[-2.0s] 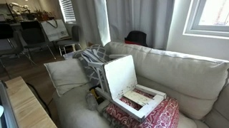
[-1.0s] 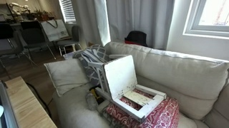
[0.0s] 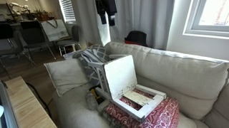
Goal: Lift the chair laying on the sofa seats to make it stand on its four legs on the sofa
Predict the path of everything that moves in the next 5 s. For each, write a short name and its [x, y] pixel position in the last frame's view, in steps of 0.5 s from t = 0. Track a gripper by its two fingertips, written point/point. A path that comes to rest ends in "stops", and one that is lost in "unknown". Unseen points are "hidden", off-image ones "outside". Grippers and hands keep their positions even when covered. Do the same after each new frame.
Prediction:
gripper: [113, 26]/[105, 24] [115, 30]/[107, 28] [131, 55]/[119, 50] [139, 62]/[127, 56] [141, 69]/[128, 62] [152, 89]/[137, 80] [154, 103]/[140, 93] [154, 110]/[141, 98] [155, 115]/[143, 102] [150, 116]/[139, 103] [146, 118]/[137, 107]

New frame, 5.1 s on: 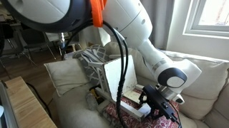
small white wooden chair: [123, 86] [124, 85] [125, 84] [126, 85] [126, 85] [126, 85] [126, 85] [126, 85] [126, 85] [126, 85] [125, 82]
gripper: [146, 118]/[139, 108] [146, 116]/[140, 109] [154, 106]/[147, 99] [162, 94]/[153, 88] [150, 107]/[137, 94] [153, 112]/[140, 99] [154, 111]/[142, 100] [154, 113]/[142, 103] [154, 115]/[144, 107] [148, 112]/[145, 110] [144, 107]/[144, 107]

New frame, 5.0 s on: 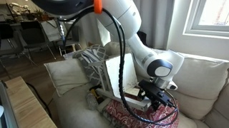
small white wooden chair: [125, 82] [124, 76] [123, 73] [121, 72] [120, 70] [118, 70] [116, 69] stops
gripper: [144, 107]/[144, 107] [142, 96]/[142, 96] [146, 90]/[146, 90] [145, 86]/[145, 86] [138, 81]/[138, 81] [132, 76]/[132, 76] [125, 72]/[125, 72] [126, 72]/[126, 72] [128, 64]/[128, 64] [127, 63]/[127, 63] [127, 64]/[120, 64]

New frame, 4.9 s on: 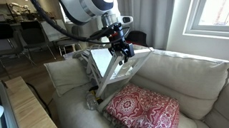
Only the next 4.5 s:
small white wooden chair: [115, 69] [112, 67] [111, 66] [111, 66] [113, 66] stops
gripper: [127, 64]/[122, 65] [123, 58]/[110, 57] [113, 55]/[98, 51] [97, 56]/[89, 52] [98, 62]/[86, 53] [108, 64]/[96, 56] [117, 50]/[102, 42] [110, 22]/[89, 13] outside outside

